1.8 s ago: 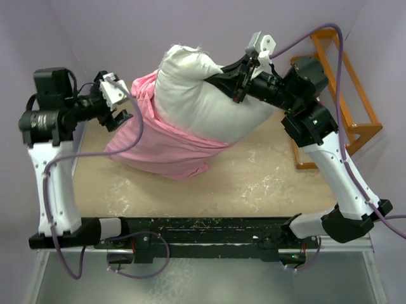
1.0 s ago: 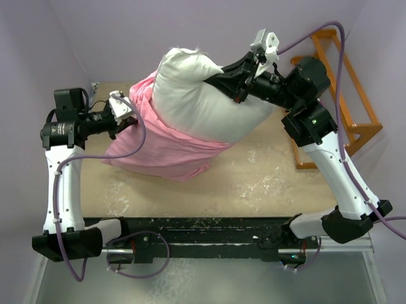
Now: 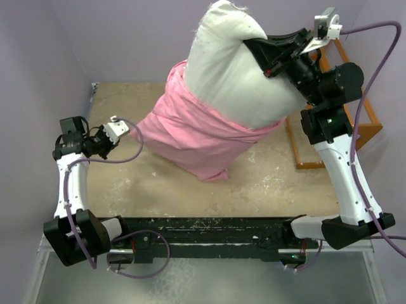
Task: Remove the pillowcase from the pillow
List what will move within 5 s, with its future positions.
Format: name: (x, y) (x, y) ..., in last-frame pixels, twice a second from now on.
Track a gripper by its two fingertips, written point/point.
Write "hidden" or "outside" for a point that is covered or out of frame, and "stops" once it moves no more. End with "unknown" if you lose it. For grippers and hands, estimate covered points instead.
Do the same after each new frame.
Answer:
white pillow: (222, 91) (220, 94) (199, 103) (195, 101) (193, 98) (190, 96) (188, 95) (185, 94) (176, 86) (179, 100) (185, 114)
pink pillowcase: (200, 129) (218, 134) (199, 137) (195, 136) (192, 134) (188, 132) (185, 130) (182, 131) (170, 134) (163, 143) (158, 151)
robot's left gripper: (118, 144)/(118, 144) (113, 75)/(131, 104) (142, 70)/(155, 92) (155, 81)/(156, 81) (151, 78)/(151, 78) (146, 75)/(146, 75) (147, 77)/(147, 77) (146, 76)/(146, 76) (139, 59)/(140, 59) (145, 62)/(145, 62) (172, 87)/(172, 88)
robot's right gripper: (248, 35)/(248, 35) (211, 49)/(211, 49) (169, 67)/(170, 66) (174, 70)/(183, 54) (251, 89)/(262, 84) (253, 105)/(261, 106) (234, 95)/(240, 98) (234, 109)/(234, 109) (236, 133)/(236, 133) (240, 89)/(252, 87) (200, 69)/(219, 41)

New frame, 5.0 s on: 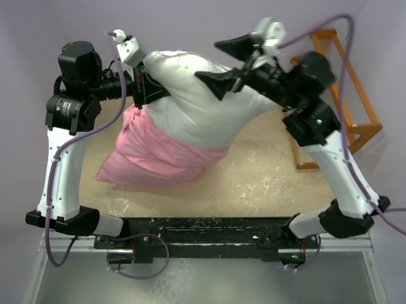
white pillow: (186, 115) (183, 125) (206, 110) (203, 115) (206, 107) (219, 95) (217, 91) (191, 103) (187, 104) (186, 98) (181, 91)
pink pillowcase: (159, 151) (156, 152) (167, 135) (164, 141) (166, 139) (172, 140) (189, 137) (180, 147) (181, 146) (180, 144) (178, 143)
robot's left gripper: (173, 89)/(173, 89) (173, 96)/(173, 97) (128, 98)/(143, 121) (133, 119)/(141, 137) (136, 134)/(136, 134) (120, 134)/(120, 134) (108, 81)/(124, 108) (146, 70)/(157, 94) (162, 84)/(162, 85) (149, 74)/(149, 74) (142, 71)/(142, 71)
robot's right gripper: (196, 72)/(214, 44) (188, 96)/(194, 81) (224, 63)/(225, 63) (217, 71)/(218, 70) (223, 62)/(224, 61) (256, 45)/(257, 45) (226, 41)/(227, 40) (176, 59)/(177, 58) (163, 65)/(176, 50) (242, 93)/(257, 86) (229, 132)/(240, 131)

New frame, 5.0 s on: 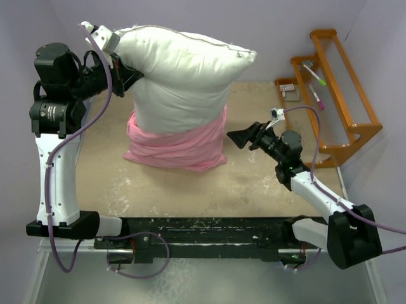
white pillow: (181, 91) (179, 86) (176, 81) (168, 71) (159, 59) (167, 77) (183, 107) (184, 116) (197, 111) (208, 109) (202, 112)
pink pillowcase: (178, 143) (176, 142) (174, 142) (168, 140) (160, 134) (141, 136) (138, 138) (137, 139) (143, 129) (155, 126) (147, 135)
robot's left gripper: (142, 71)/(142, 71) (142, 72)/(142, 72) (139, 60)/(139, 60) (126, 37)/(126, 37) outside (140, 33)/(140, 33) (177, 81)/(177, 81) (180, 88)/(181, 91) (136, 81)/(153, 109) (84, 103)/(99, 123) (99, 122)/(111, 141)
robot's right gripper: (228, 133)/(240, 131) (211, 131)/(217, 129) (222, 138)/(222, 138) (213, 162)/(213, 162) (210, 164)/(211, 164) (208, 124)/(226, 118) (196, 73)/(223, 49) (193, 92)/(205, 78) (228, 71)/(229, 70) (223, 76)/(224, 75) (217, 80)/(218, 79)

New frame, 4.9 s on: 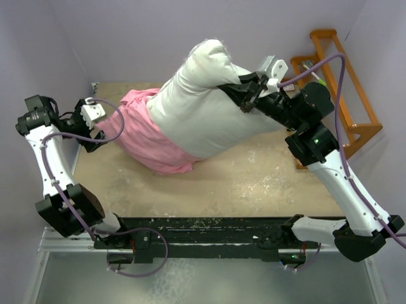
white pillow: (203, 111) (200, 115) (207, 115) (216, 106) (243, 92) (251, 88) (297, 70) (307, 71) (239, 84) (224, 71) (221, 104)
pink pillowcase: (147, 134) (148, 140) (155, 142) (158, 142) (154, 137) (146, 139) (161, 150) (169, 147) (169, 152) (169, 155) (167, 159)
robot's left gripper: (97, 120)/(109, 140) (111, 118)/(121, 138) (112, 139)/(112, 139) (104, 139)/(104, 139) (74, 143)/(74, 143) (65, 150)/(65, 150) (67, 153)/(67, 153) (108, 100)/(108, 100) (119, 65)/(140, 79) (70, 113)/(93, 119) (75, 120)/(96, 125)
robot's right gripper: (218, 79)/(219, 78) (215, 89)/(216, 88) (223, 87)/(223, 86) (235, 68)/(236, 67) (298, 28)/(299, 27) (324, 16)/(326, 15) (370, 7)/(373, 7) (342, 10)/(344, 10) (266, 20)/(267, 19) outside (270, 30)/(271, 31)

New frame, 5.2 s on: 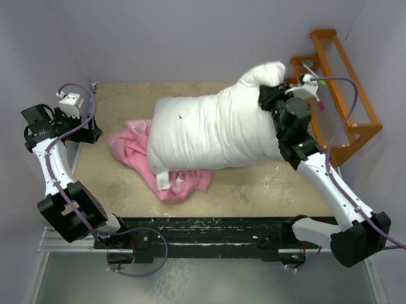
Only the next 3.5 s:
white pillow: (218, 127) (210, 131) (203, 135) (198, 138) stops
pink pillowcase: (159, 160) (146, 156) (134, 153) (125, 150) stops
robot's left gripper: (82, 127)/(102, 131) (103, 143)/(121, 148) (118, 151)/(136, 157) (120, 156)/(138, 162) (119, 158)/(138, 164) (125, 157)/(144, 167) (122, 163)/(142, 169) (121, 163)/(141, 169)
robot's right gripper: (260, 85)/(265, 88) (266, 123)/(288, 132) (289, 147)/(311, 159) (294, 153)/(316, 166) (278, 158)/(303, 162) (277, 156)/(302, 159) stops

